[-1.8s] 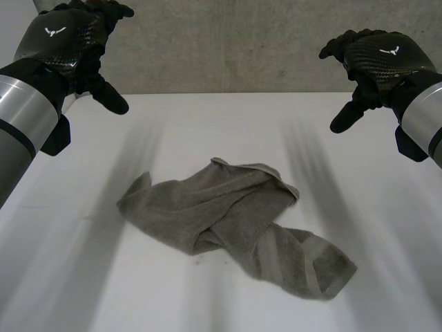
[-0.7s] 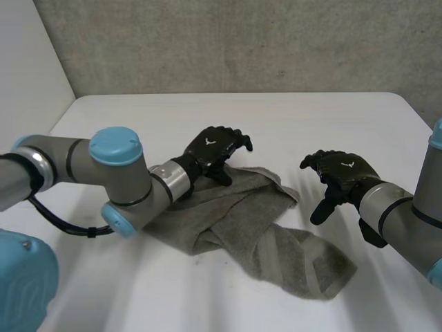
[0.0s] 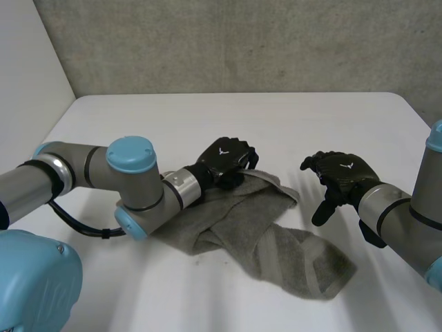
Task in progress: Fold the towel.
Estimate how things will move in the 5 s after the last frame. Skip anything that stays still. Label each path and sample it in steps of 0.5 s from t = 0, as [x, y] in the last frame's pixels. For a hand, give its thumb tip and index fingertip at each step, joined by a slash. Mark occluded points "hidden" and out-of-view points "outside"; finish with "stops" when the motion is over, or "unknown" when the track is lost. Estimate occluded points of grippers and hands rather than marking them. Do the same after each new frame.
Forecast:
grey towel: [238, 225] [235, 222] [218, 160] [206, 180] [204, 176] [218, 136] [231, 95] [239, 122] [241, 111] [279, 131] [291, 149]
left robot hand: [241, 180]/[251, 167] [201, 163]/[215, 149] [152, 73]/[159, 59] [157, 169]/[164, 158] [148, 196]/[157, 184] [119, 120]/[128, 101] [90, 43]/[100, 17] [112, 83]/[121, 64] outside [162, 138]/[178, 98] [220, 168]/[235, 134]
right robot hand: [316, 222]/[303, 167] [273, 206]/[266, 161] [275, 86]/[268, 66] [275, 173]/[265, 153] [290, 193]/[279, 174] [327, 113]/[322, 93] [365, 33]/[365, 12] [354, 52]/[340, 26] outside [330, 84]/[320, 65] [330, 76]/[318, 53]

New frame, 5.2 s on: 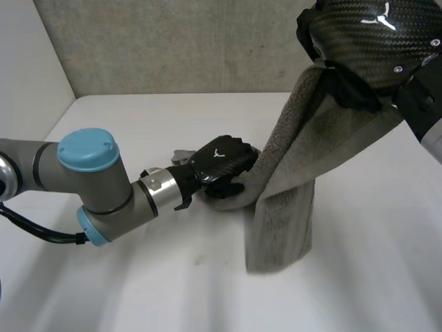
grey towel: [287, 164] [270, 182] [253, 200] [236, 218] [235, 221] [240, 189] [262, 151] [244, 182] [237, 146] [234, 137] [232, 145]
left robot hand: [242, 187]/[252, 164] [221, 191]/[233, 166] [199, 195]/[213, 168] [178, 199]/[194, 170] [175, 216]/[186, 198] [162, 147]/[171, 129] [83, 81]/[93, 60] [97, 130]/[104, 113] [101, 132]/[106, 117] [102, 142]/[106, 128] [100, 157]/[105, 142]
right robot hand: [330, 84]/[316, 59] [326, 101]/[313, 80] [322, 118]/[311, 100] [318, 135]/[309, 120] [316, 147]/[307, 133] [341, 127]/[334, 112] outside [377, 130]/[366, 117] [344, 145]/[332, 128] [339, 155]/[331, 138] [355, 161]/[353, 147]

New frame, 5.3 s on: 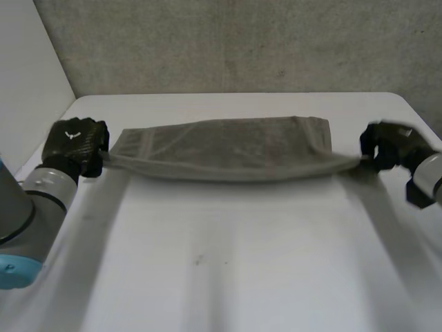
grey towel: [231, 150] [233, 163] [234, 176] [244, 184] [258, 188] [273, 192] [285, 194] [259, 199] [247, 200] [236, 201] [218, 206]
left robot hand: [99, 166]/[104, 151] [110, 163]/[114, 148] [120, 159]/[124, 145] [126, 165]/[131, 139] [128, 176]/[137, 132] [130, 187]/[143, 124] [129, 181]/[142, 112] [159, 172]/[173, 104] [185, 194]/[201, 129] [169, 205]/[181, 140] [160, 186]/[168, 118]
right robot hand: [364, 165]/[365, 153] [353, 157]/[351, 145] [343, 150]/[337, 137] [356, 156]/[349, 143] [386, 171]/[380, 158] [416, 186]/[410, 173] [318, 177]/[309, 160] [257, 193]/[235, 154] [294, 201]/[275, 162] [264, 219]/[250, 197] [217, 229]/[198, 196]

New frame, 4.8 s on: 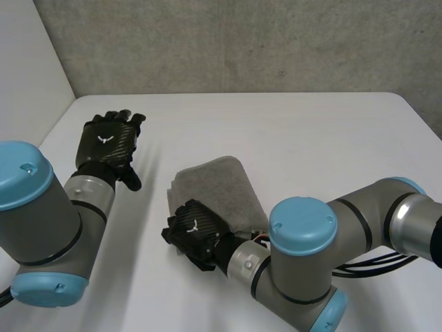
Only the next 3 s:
grey towel: [218, 206] [218, 206] [218, 206] [222, 205] [244, 201] [265, 197] [282, 194]
left robot hand: [137, 187]/[143, 118] [194, 186]/[206, 119] [159, 149]/[165, 68] [130, 119]/[133, 26] [128, 117]/[132, 20] [126, 115]/[132, 14] [124, 113]/[132, 10]
right robot hand: [188, 255]/[168, 239] [261, 190]/[243, 130] [323, 132]/[313, 63] [370, 89]/[366, 13] [358, 103]/[350, 29] [346, 117]/[334, 45] [336, 129]/[320, 57]

